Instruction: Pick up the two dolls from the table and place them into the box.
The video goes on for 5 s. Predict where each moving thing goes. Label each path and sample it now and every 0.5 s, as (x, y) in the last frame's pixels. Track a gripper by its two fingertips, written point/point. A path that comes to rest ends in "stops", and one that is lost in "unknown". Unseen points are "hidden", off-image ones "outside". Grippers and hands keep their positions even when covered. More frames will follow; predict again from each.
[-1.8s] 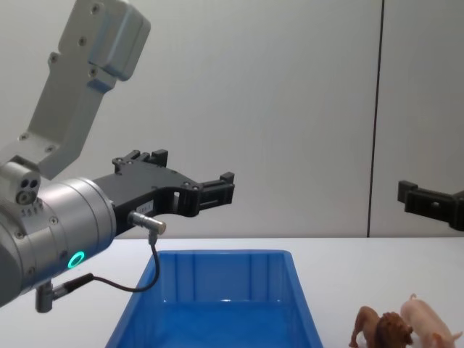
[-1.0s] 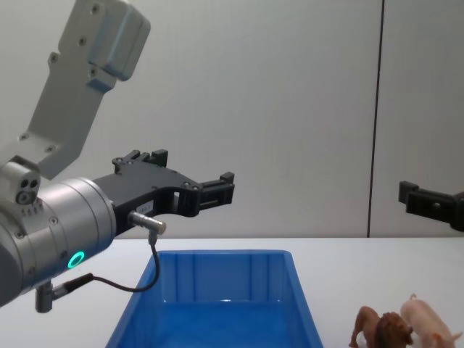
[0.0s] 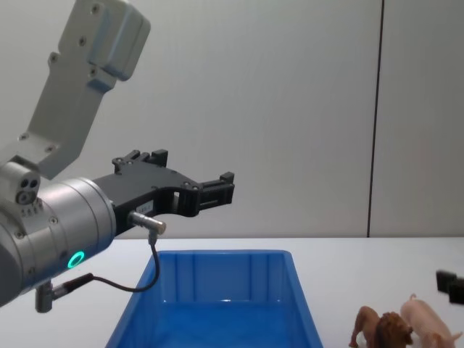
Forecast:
pink toy pig: (429, 325) (429, 325) (429, 325) (431, 323) (426, 300) (408, 253) (352, 184) (283, 208) (225, 296) (189, 339) (189, 339)
right gripper: (443, 281)/(463, 257) (436, 318)/(463, 293) (427, 342)/(463, 321) (430, 347)/(457, 336) (435, 323)/(452, 317) (424, 276)/(442, 269) (370, 206)/(387, 198) (301, 202)/(321, 192) (255, 228)/(285, 212) (256, 236)/(302, 213) (300, 245)/(354, 222)

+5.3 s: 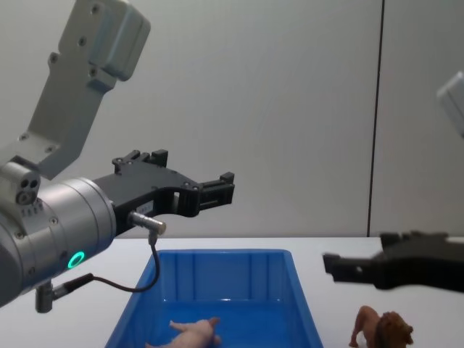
brown toy lion: (382, 331) (382, 331) (382, 329) (379, 312) (355, 262) (318, 234) (235, 287) (229, 308) stops
left gripper: (161, 157)/(228, 180) (161, 157)/(228, 180) (161, 157)/(228, 180) (161, 157)/(228, 180) (161, 157)/(228, 180) (161, 157)/(228, 180) (161, 157)/(228, 180) (161, 157)/(228, 180) (141, 168)/(209, 192) (110, 188)/(181, 214) (41, 244)/(120, 271)
right gripper: (331, 263)/(388, 241) (353, 322)/(410, 303) (365, 346)/(412, 340) (365, 328)/(400, 316) (341, 278)/(376, 265) (309, 239)/(346, 225) (252, 244)/(296, 227) (276, 246)/(328, 223) (312, 253)/(364, 227) (342, 258)/(394, 231) (348, 259)/(400, 231)

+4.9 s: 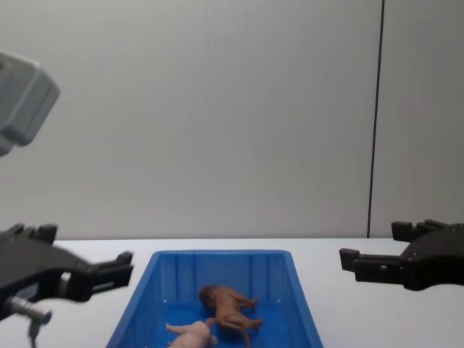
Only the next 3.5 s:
blue ball: hidden hidden hidden hidden hidden (41, 314) (125, 242) (171, 270)
left gripper: (49, 232)/(126, 260) (13, 291)/(94, 317) (0, 321)/(75, 344) outside outside (25, 304)/(73, 313) (113, 231)/(156, 243) (172, 189)/(225, 208)

